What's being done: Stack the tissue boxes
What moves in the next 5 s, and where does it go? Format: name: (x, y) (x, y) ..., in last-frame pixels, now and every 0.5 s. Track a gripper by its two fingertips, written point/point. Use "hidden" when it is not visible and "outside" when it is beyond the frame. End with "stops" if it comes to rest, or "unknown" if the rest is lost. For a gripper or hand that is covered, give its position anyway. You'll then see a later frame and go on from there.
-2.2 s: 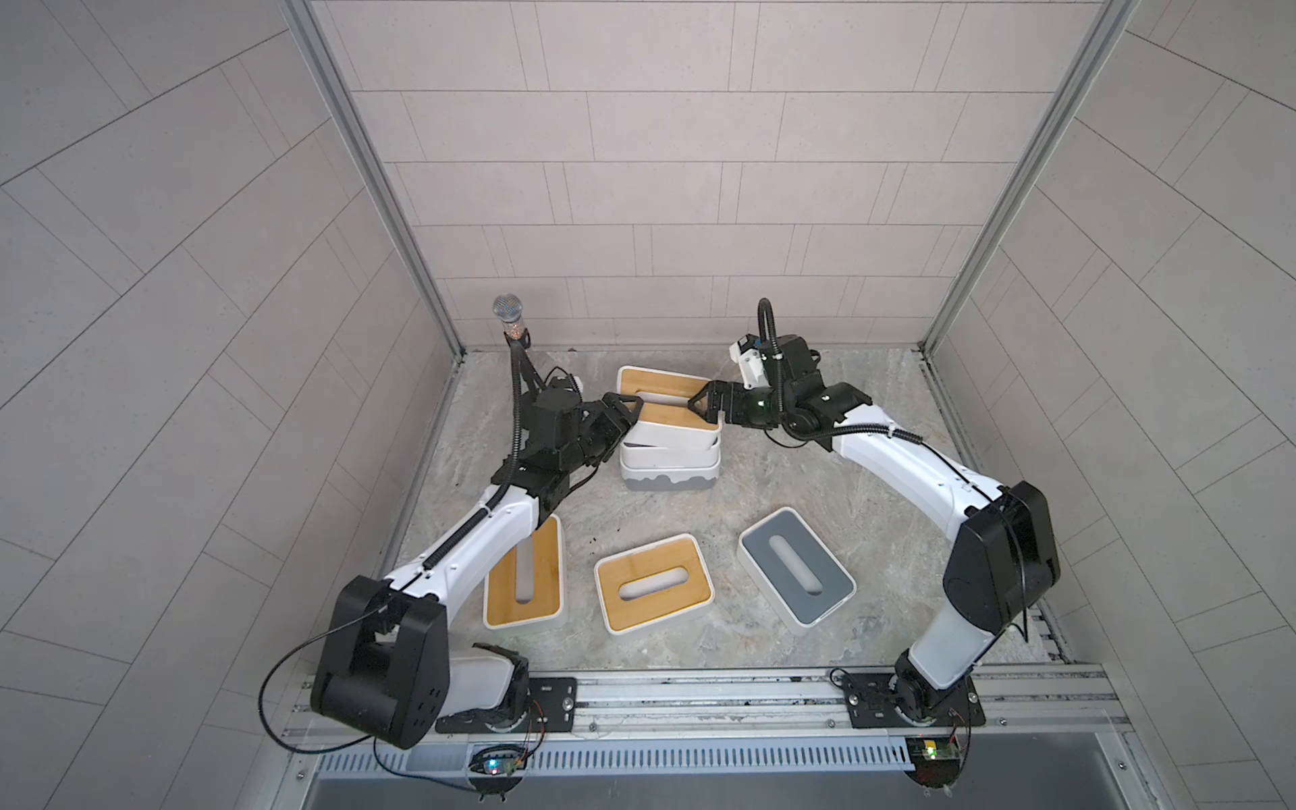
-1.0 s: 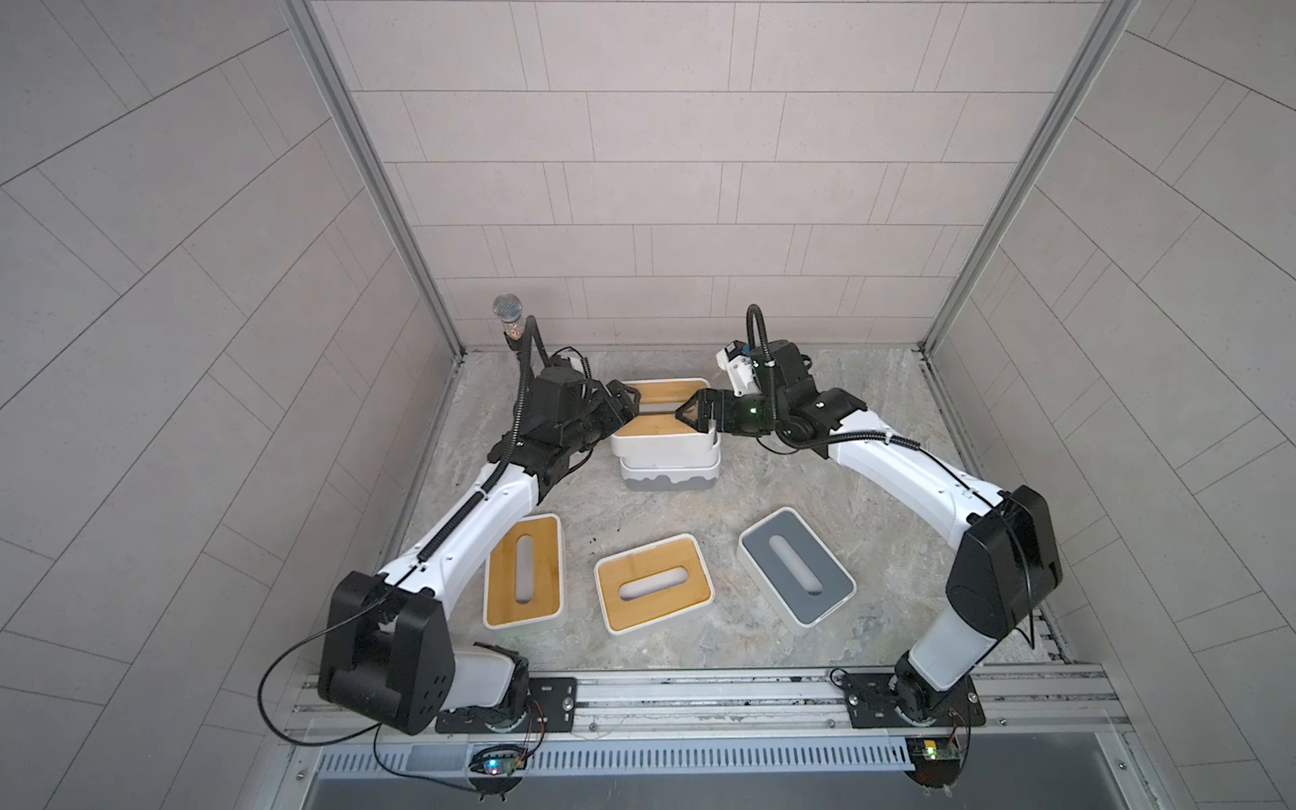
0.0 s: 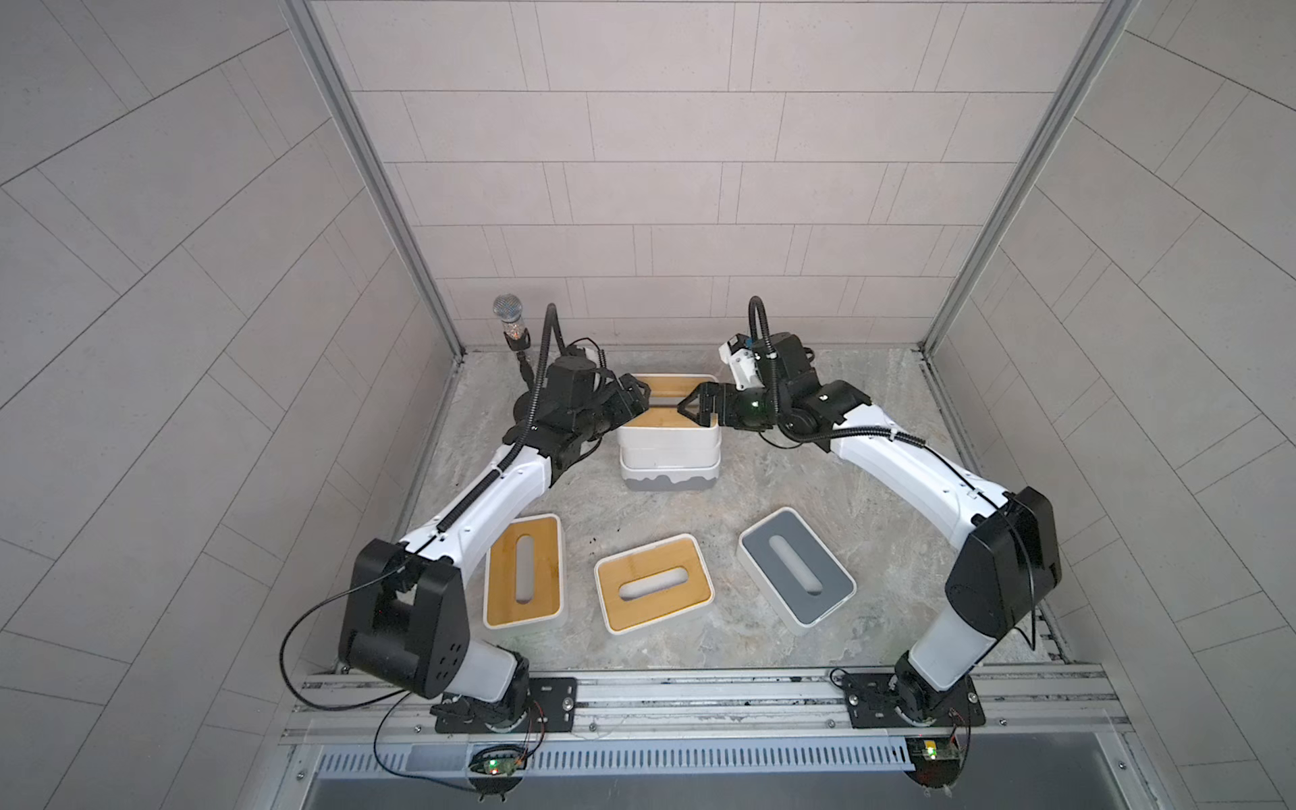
left gripper: (650, 387)/(640, 409) (656, 391)/(646, 413) (658, 391)/(650, 413) (658, 391)/(653, 413) (658, 391)/(656, 413) (644, 382)/(645, 408) (640, 404)/(639, 433) (657, 453)/(651, 486) (671, 483)/(663, 517) (674, 495)/(666, 527) (674, 496)/(666, 529)
right gripper: (676, 407)/(703, 425) (678, 407)/(703, 425) (678, 409)/(703, 427) (678, 409)/(703, 427) (678, 409)/(703, 427) (686, 408)/(709, 427) (716, 433)/(739, 456) (751, 506)/(772, 535) (763, 562)/(782, 594) (763, 579)/(782, 614) (753, 577)/(773, 613)

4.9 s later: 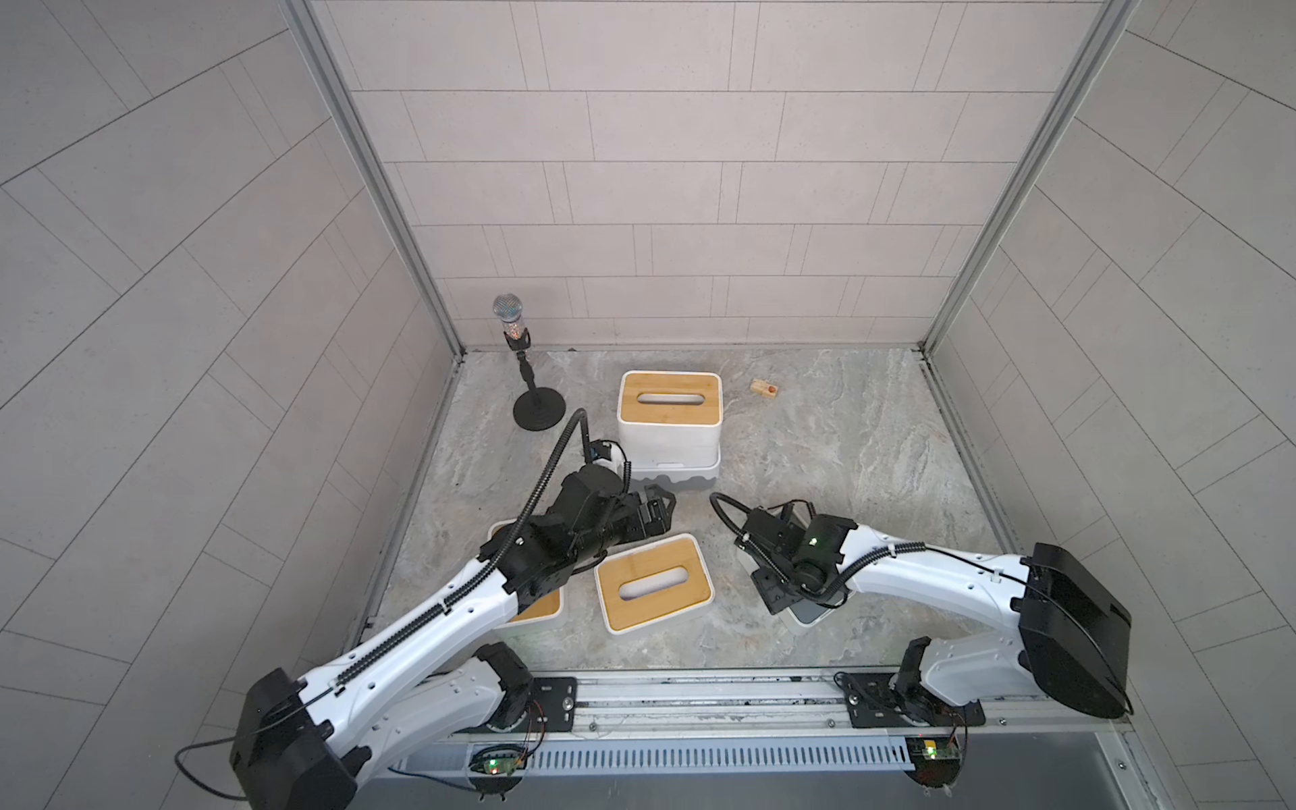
white tissue box with grey lid: (796, 565) (800, 567) (800, 555) (814, 526) (800, 499) (774, 483) (763, 482) (749, 468) (728, 434) (707, 399) (674, 371)
left gripper: (674, 496)/(666, 529) (672, 494)/(664, 529) (668, 492)/(660, 529) (667, 468)/(654, 511) (693, 458)/(674, 494) (733, 461)/(710, 487) (752, 459)/(728, 482) (740, 440)/(715, 465) (705, 410)/(682, 438) (670, 381)/(648, 411) (638, 362)/(620, 397)
right gripper: (753, 577)/(774, 614) (751, 575)/(772, 612) (765, 565)/(784, 601) (785, 544)/(814, 589) (774, 524)/(815, 575) (748, 514)/(799, 564) (738, 515)/(793, 564) (736, 509)/(791, 558) (737, 492)/(788, 541) (739, 474)/(786, 524) (741, 399)/(778, 433)

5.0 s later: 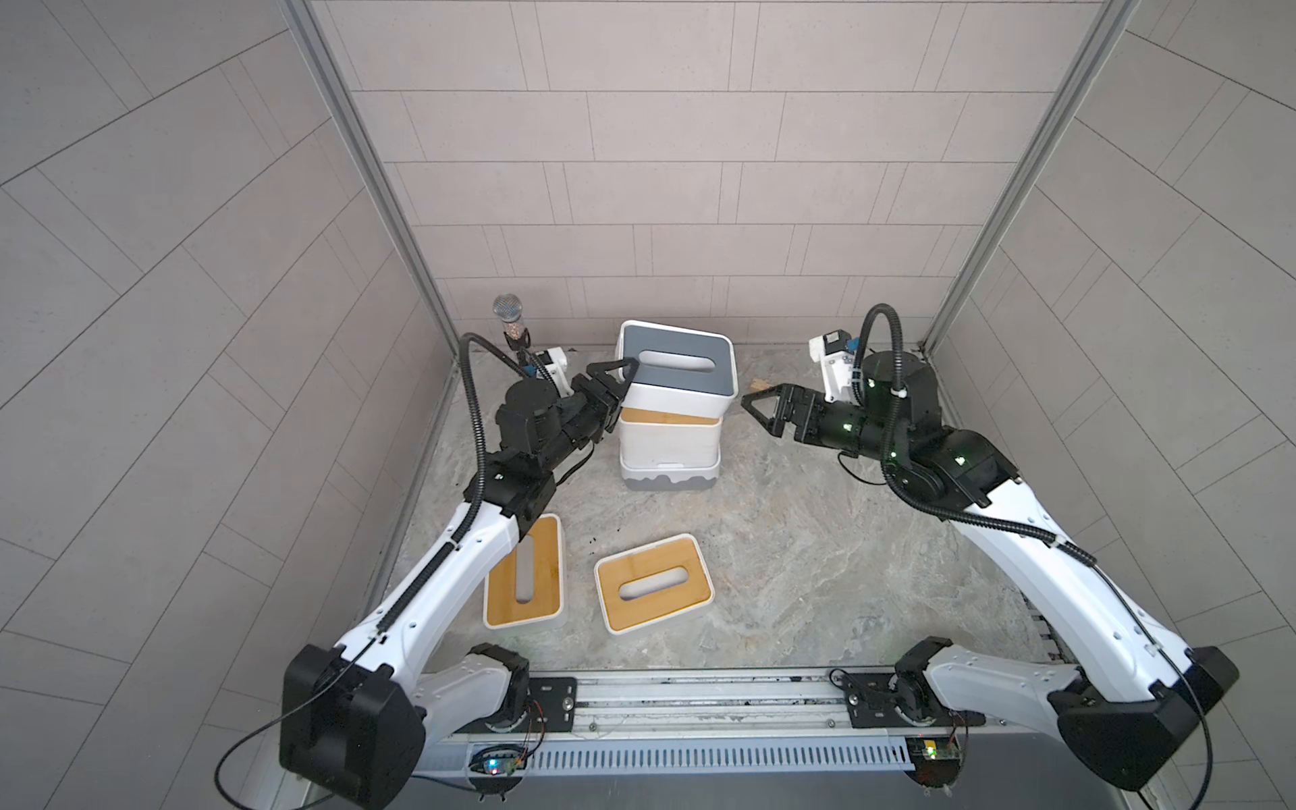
white tissue box with grey lid: (674, 371) (672, 379) (670, 382) (673, 388) (670, 391) (660, 397) (658, 401) (657, 397) (661, 391) (667, 388) (670, 387)
left gripper: (638, 362)/(620, 397) (638, 369)/(622, 407) (634, 370)/(618, 408) (639, 374)/(619, 410) (638, 379)/(616, 412) (632, 385)/(612, 413) (632, 381)/(614, 407) (635, 362)/(619, 386) (641, 354)/(625, 379) (649, 349)/(634, 374) (652, 350)/(638, 373)
right gripper: (741, 399)/(778, 433) (721, 375)/(749, 401) (710, 375)/(737, 398) (705, 375)/(732, 398) (700, 377)/(728, 400) (693, 379)/(721, 403) (678, 381)/(709, 403) (674, 369)/(704, 391) (677, 363)/(705, 386) stops

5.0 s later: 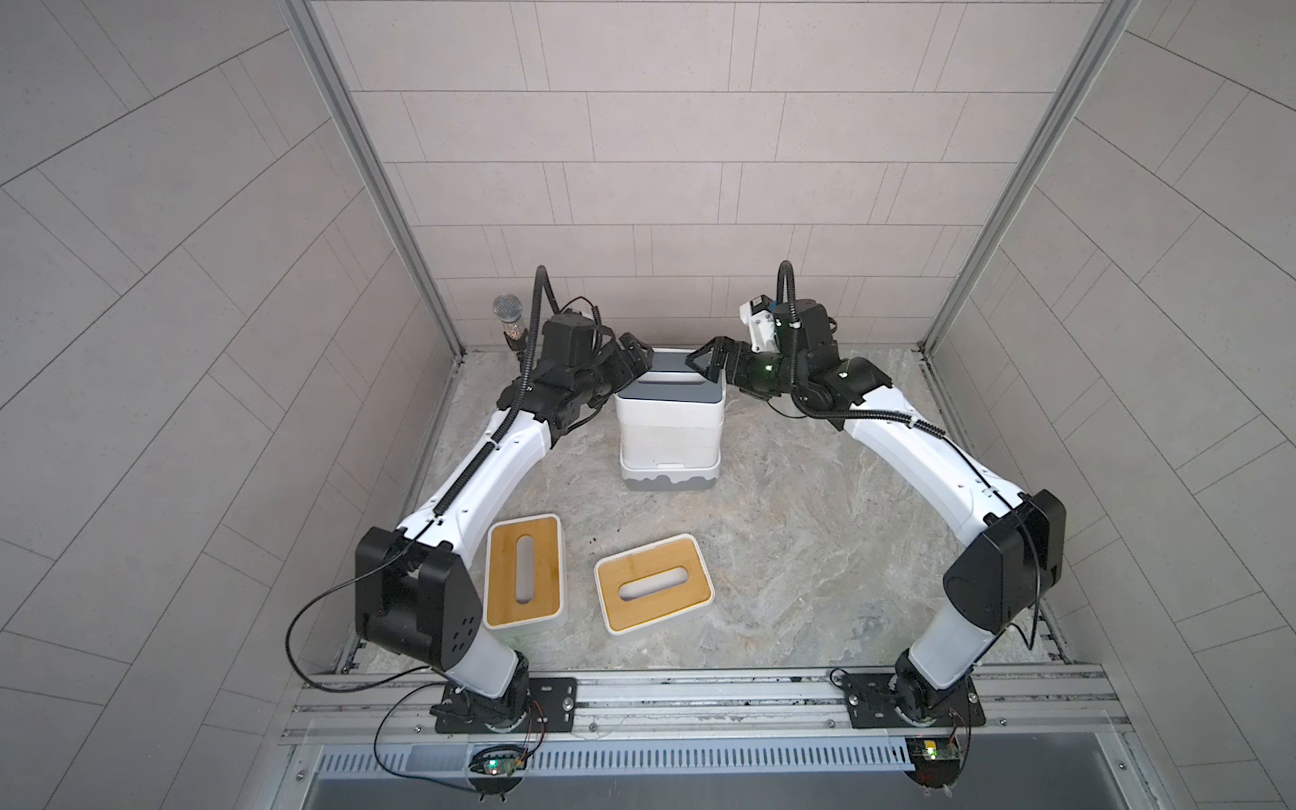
left gripper: (652, 350)/(638, 373) (654, 352)/(641, 375) (656, 352)/(644, 375) (657, 351)/(645, 375) (659, 348)/(646, 372) (660, 348)/(648, 371) (655, 347)/(644, 370) (641, 343)/(632, 369) (608, 399)/(603, 431) (589, 480)/(584, 512) (580, 514)/(576, 545)
right gripper: (684, 360)/(713, 381) (686, 358)/(713, 381) (686, 358)/(713, 381) (690, 356)/(716, 378) (694, 353)/(721, 375) (690, 354)/(718, 377) (692, 356)/(721, 378) (713, 361)/(739, 387) (716, 452)/(753, 482) (681, 580)/(725, 597) (671, 622)/(709, 628)

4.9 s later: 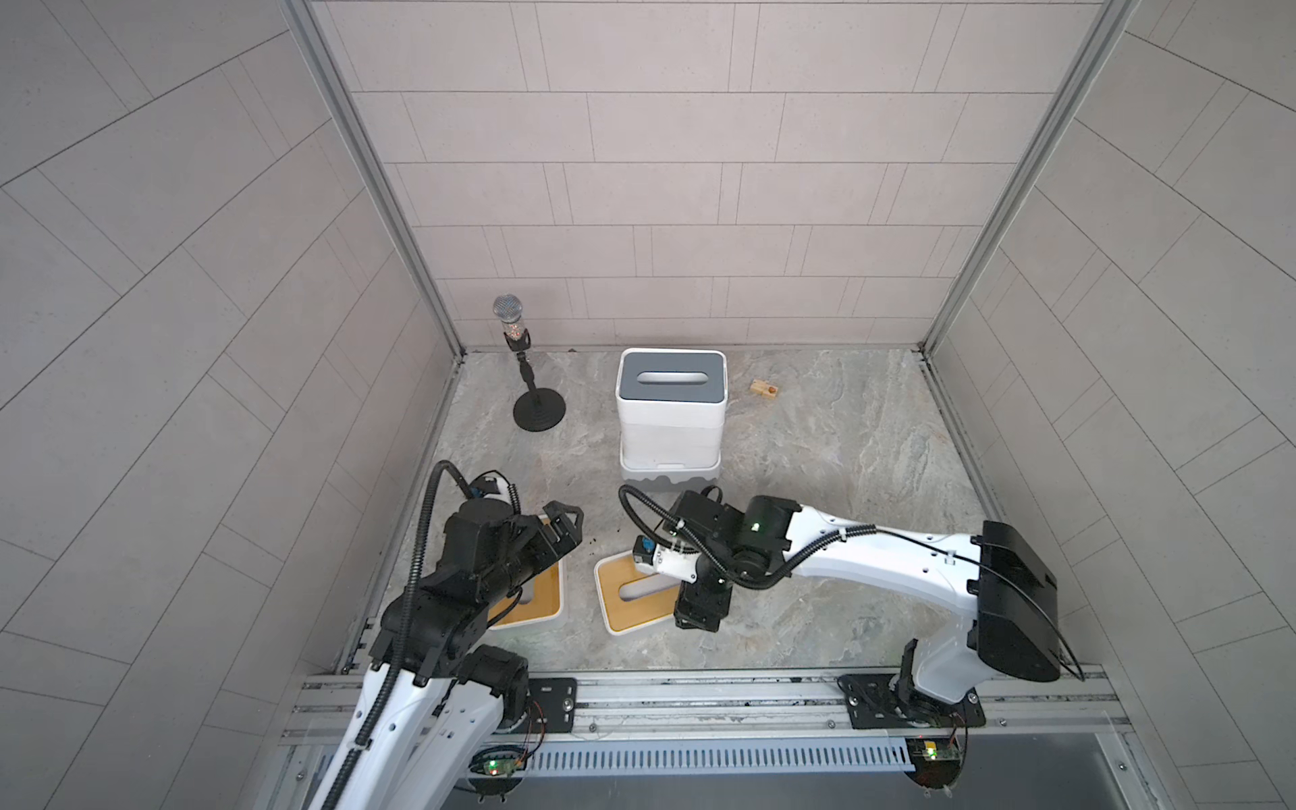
white tissue box with wooden lid: (654, 583) (654, 583) (654, 581) (664, 573) (690, 561) (708, 544) (712, 534) (710, 530) (705, 516) (686, 447) (668, 352)
left gripper: (581, 510)/(577, 543) (575, 523)/(571, 553) (570, 528)/(566, 558) (578, 526)/(571, 556) (601, 516)/(585, 542) (640, 511)/(617, 534) (683, 522)/(658, 540) (692, 518)/(664, 538) (681, 507)/(651, 533) (653, 443)/(619, 477) (633, 348)/(604, 394)
right gripper: (676, 622)/(715, 628) (658, 623)/(697, 628) (653, 620)/(694, 623) (662, 614)/(707, 621) (688, 607)/(745, 623) (702, 589)/(765, 617) (707, 581)/(774, 613) (707, 578)/(774, 611) (711, 573)/(775, 610) (736, 482)/(790, 532) (735, 376)/(769, 418)

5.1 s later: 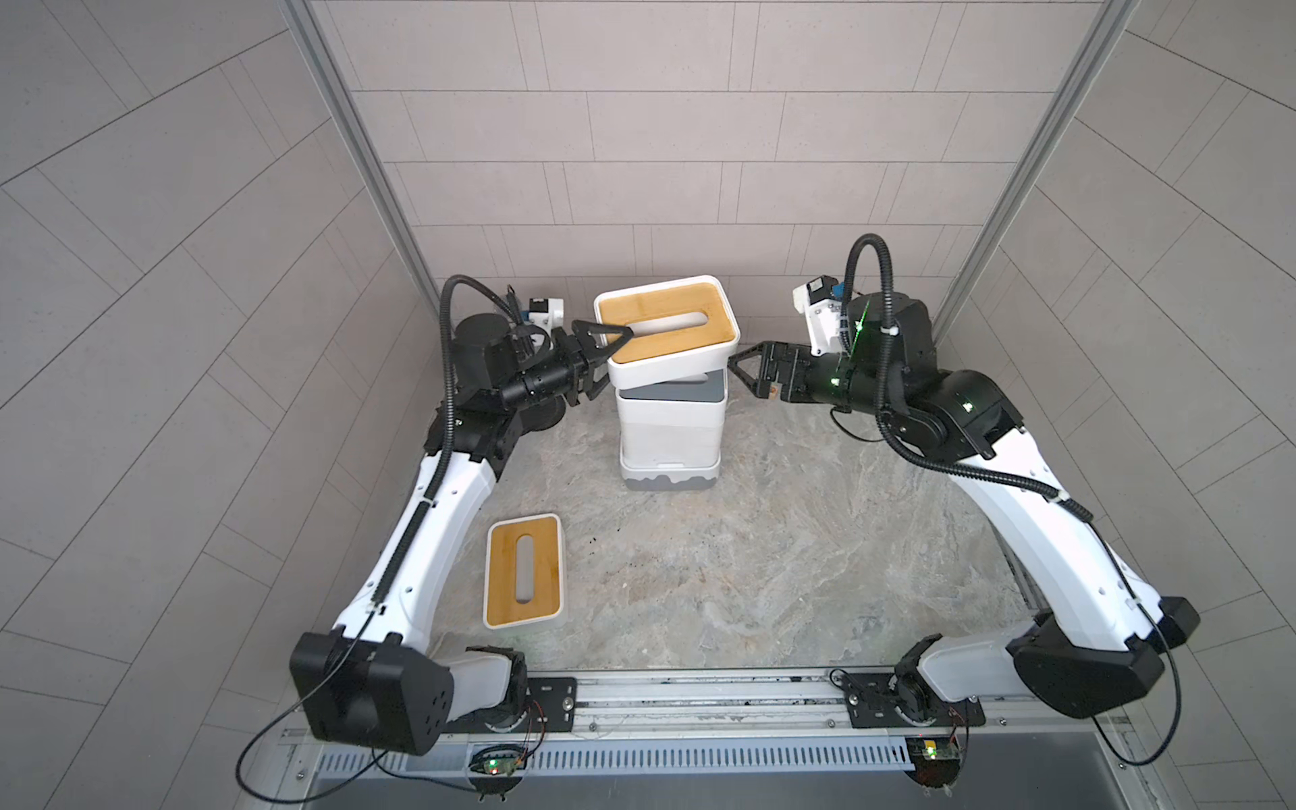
white tissue box with wooden lid: (666, 334) (672, 346) (674, 353) (672, 355) (663, 359) (660, 360) (659, 360) (663, 360) stops
left gripper: (632, 330)/(605, 379) (644, 340)/(616, 383) (644, 346)/(614, 385) (645, 347)/(613, 385) (638, 349)/(609, 384) (631, 354)/(605, 379) (630, 346)/(608, 369) (641, 338)/(619, 360) (648, 336)/(629, 358) stops
right gripper: (729, 360)/(759, 397) (707, 332)/(733, 358) (696, 333)/(723, 358) (694, 339)/(721, 363) (692, 344)/(718, 367) (689, 345)/(714, 367) (680, 348)/(708, 371) (677, 350)/(705, 371) (681, 358)/(711, 380) (686, 364)/(719, 389) (684, 369)/(717, 395)

